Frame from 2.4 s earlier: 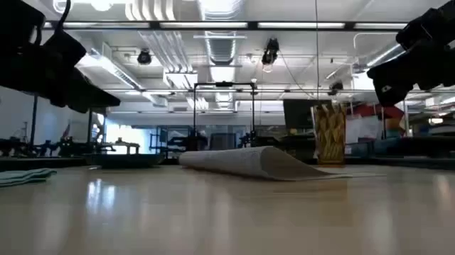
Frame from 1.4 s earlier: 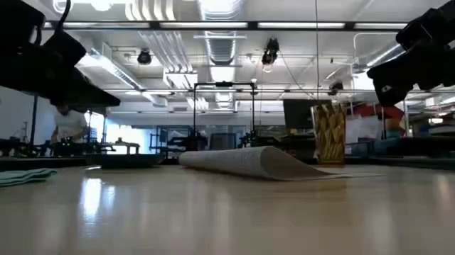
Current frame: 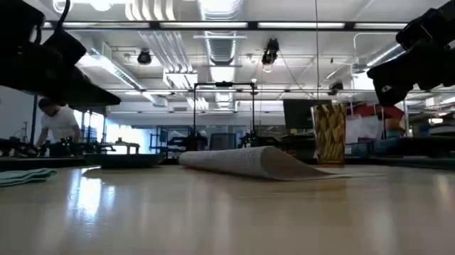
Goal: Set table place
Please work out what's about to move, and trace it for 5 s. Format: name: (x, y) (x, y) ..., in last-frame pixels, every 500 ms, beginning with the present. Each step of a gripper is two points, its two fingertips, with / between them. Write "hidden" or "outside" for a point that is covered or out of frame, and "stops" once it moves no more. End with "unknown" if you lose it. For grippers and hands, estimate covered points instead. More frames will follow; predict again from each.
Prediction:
grey woven placemat: (252, 163) (252, 163) (252, 163) (252, 163) (252, 163) (256, 169) (259, 170) stops
left gripper: (120, 101)/(119, 104) (153, 101)/(151, 104) (186, 101)/(184, 104) (219, 101)/(216, 103) (276, 148)/(272, 149) (271, 171)/(266, 172) (264, 127)/(259, 130) (275, 126)/(265, 133) (292, 124)/(275, 132) (304, 133)/(283, 136) (297, 160)/(280, 157)
right gripper: (368, 72)/(369, 76) (364, 69)/(366, 72) (361, 65)/(363, 69) (358, 62)/(360, 65) (358, 113)/(360, 115) (366, 145)/(368, 147) (358, 134)/(360, 136) (359, 135)/(362, 137) (366, 138)/(368, 139) (377, 143)/(378, 144) (385, 150)/(382, 149)

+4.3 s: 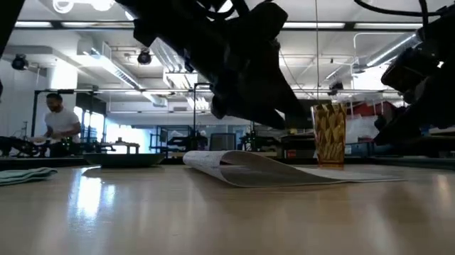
grey woven placemat: (259, 170) (259, 170) (259, 170) (258, 170) (257, 170) (256, 169) (255, 164) (259, 156) (261, 152) (258, 140) (250, 137)
left gripper: (307, 122)/(284, 128) (300, 149)/(281, 149) (293, 169)/(278, 163) (280, 167)/(268, 162) (269, 175)/(260, 169) (261, 172)/(255, 167) (258, 155)/(254, 153) (259, 137)/(256, 136) (259, 129)/(256, 129) (234, 117)/(230, 117) (188, 132)/(184, 132)
right gripper: (375, 140)/(377, 142) (382, 147)/(380, 147) (385, 152)/(381, 150) (374, 142)/(370, 140) (369, 136)/(365, 133) (371, 144)/(367, 142) (358, 165)/(352, 161) (342, 172)/(337, 168) (337, 173)/(333, 170) (344, 175)/(339, 171) (350, 175)/(346, 171)

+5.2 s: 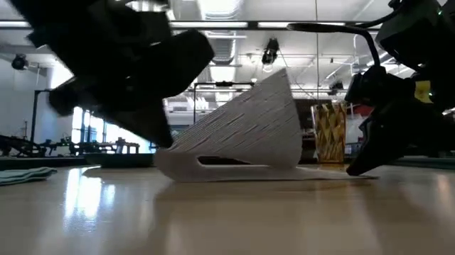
grey woven placemat: (245, 140) (259, 145) (257, 166) (256, 166) (256, 167) (259, 163) (242, 112) (204, 133) (183, 167) (192, 179) (192, 179)
left gripper: (169, 146)/(165, 146) (155, 110)/(149, 111) (150, 96)/(144, 96) (219, 123)/(213, 125) (247, 160)/(248, 150) (255, 165)/(254, 157) (214, 93)/(211, 90) (148, 106)/(143, 105) (111, 97)/(104, 102) (118, 75)/(109, 85) (129, 140)/(120, 144)
right gripper: (352, 175)/(347, 171) (352, 175)/(347, 171) (352, 175)/(348, 171) (352, 175)/(348, 171) (352, 175)/(348, 171) (352, 175)/(348, 171) (356, 175)/(351, 171) (370, 177)/(364, 173) (387, 179)/(380, 175) (388, 164)/(381, 160) (363, 149)/(358, 147)

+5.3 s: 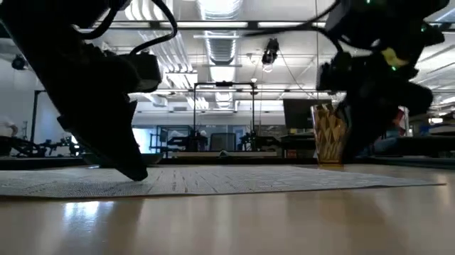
grey woven placemat: (192, 179) (212, 188) (231, 196) (232, 196) (235, 195) (238, 195) (236, 194) (235, 193) stops
left gripper: (145, 177)/(138, 179) (145, 169)/(138, 170) (144, 161)/(139, 161) (136, 165)/(128, 167) (117, 168)/(108, 172) (124, 153)/(119, 155) (132, 162)/(127, 164) (141, 171)/(135, 172) (142, 158)/(137, 158) (105, 149)/(100, 149) (21, 155)/(15, 155)
right gripper: (346, 163)/(342, 161) (381, 140)/(376, 136) (416, 117)/(410, 111) (425, 166)/(415, 163) (414, 179)/(400, 177) (403, 176)/(386, 174) (388, 176)/(375, 173) (373, 176)/(365, 173) (369, 164)/(362, 162) (368, 155)/(361, 153) (368, 154)/(362, 152)

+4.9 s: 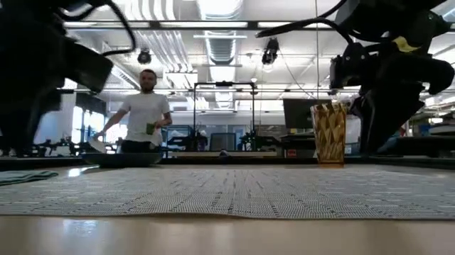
light teal cloth napkin: (20, 177) (20, 177) (20, 176) (21, 165) (36, 131) (85, 111) (134, 114) (149, 114) (163, 114) (178, 108) (176, 109)
left gripper: (26, 154)/(18, 154) (1, 159)/(0, 159) (0, 169)/(0, 169) (0, 153)/(0, 153) (26, 94)/(23, 95) (97, 43)/(92, 45) (152, 28)/(149, 31) (164, 31)/(161, 35) (175, 34)/(172, 38) stops
right gripper: (368, 154)/(362, 152) (368, 154)/(363, 151) (369, 153)/(363, 151) (365, 148)/(360, 146) (338, 125)/(335, 121) (280, 76)/(278, 88) (232, 44)/(231, 71) (226, 67)/(226, 85) (223, 88)/(224, 97) (263, 87)/(266, 91) (254, 81)/(257, 86)

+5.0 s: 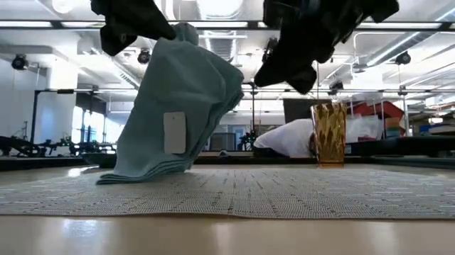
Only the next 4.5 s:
light teal cloth napkin: (176, 109) (176, 109) (179, 111) (193, 121) (207, 131) (217, 142) (217, 149) (217, 151) (218, 149) (219, 144)
left gripper: (175, 35)/(172, 39) (175, 35)/(172, 39) (174, 34)/(171, 40) (169, 33)/(166, 47) (164, 31)/(160, 53) (223, 72)/(213, 95) (249, 89)/(235, 106) (255, 107)/(247, 112) (255, 108)/(251, 111) (248, 86)/(243, 90)
right gripper: (255, 81)/(257, 86) (238, 79)/(245, 91) (227, 79)/(237, 96) (240, 87)/(246, 98) (253, 95)/(256, 100) (256, 100)/(258, 104) (258, 98)/(260, 103) (258, 95)/(260, 101) (254, 92)/(258, 98) (255, 90)/(259, 95)

